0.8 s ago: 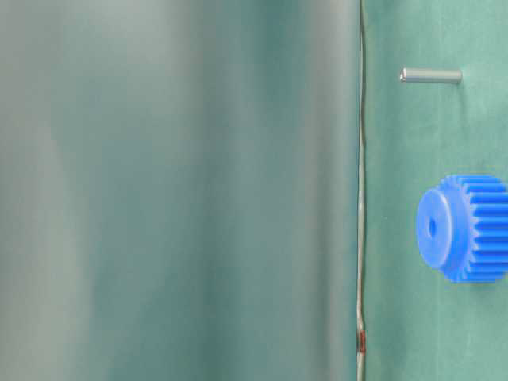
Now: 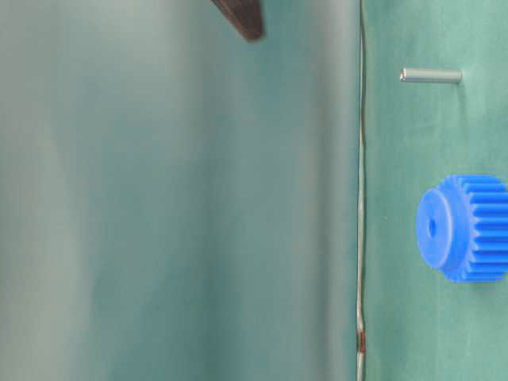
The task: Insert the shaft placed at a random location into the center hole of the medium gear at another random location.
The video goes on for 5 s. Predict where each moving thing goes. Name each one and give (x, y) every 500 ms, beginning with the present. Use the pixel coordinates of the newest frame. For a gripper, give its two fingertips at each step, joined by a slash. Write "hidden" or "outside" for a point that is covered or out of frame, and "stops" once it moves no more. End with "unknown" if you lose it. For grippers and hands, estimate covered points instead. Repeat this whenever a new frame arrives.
silver metal shaft: (431, 75) (431, 75) (431, 75) (432, 75) (406, 96) (381, 117) (362, 149) (369, 225) (397, 227) (424, 227) (447, 228)
black robot gripper: (254, 38)/(249, 34) (389, 87)/(367, 82) (421, 84)/(397, 78) (413, 81)/(405, 79) (386, 102)/(379, 99) (360, 122)/(353, 119) (339, 154)/(333, 151) (342, 230)/(336, 227) (371, 232)/(365, 229) (400, 233)/(393, 230) (424, 235)/(417, 231)

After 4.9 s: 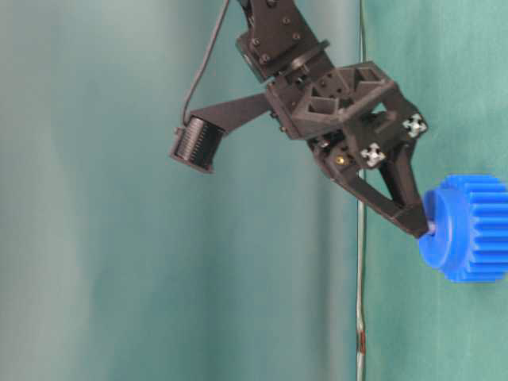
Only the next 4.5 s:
black robot gripper: (423, 234)/(417, 230) (427, 237)/(418, 233) (409, 236)/(400, 231) (308, 215)/(302, 211) (232, 159)/(227, 155) (199, 72)/(195, 68) (188, 38)/(185, 35) stops

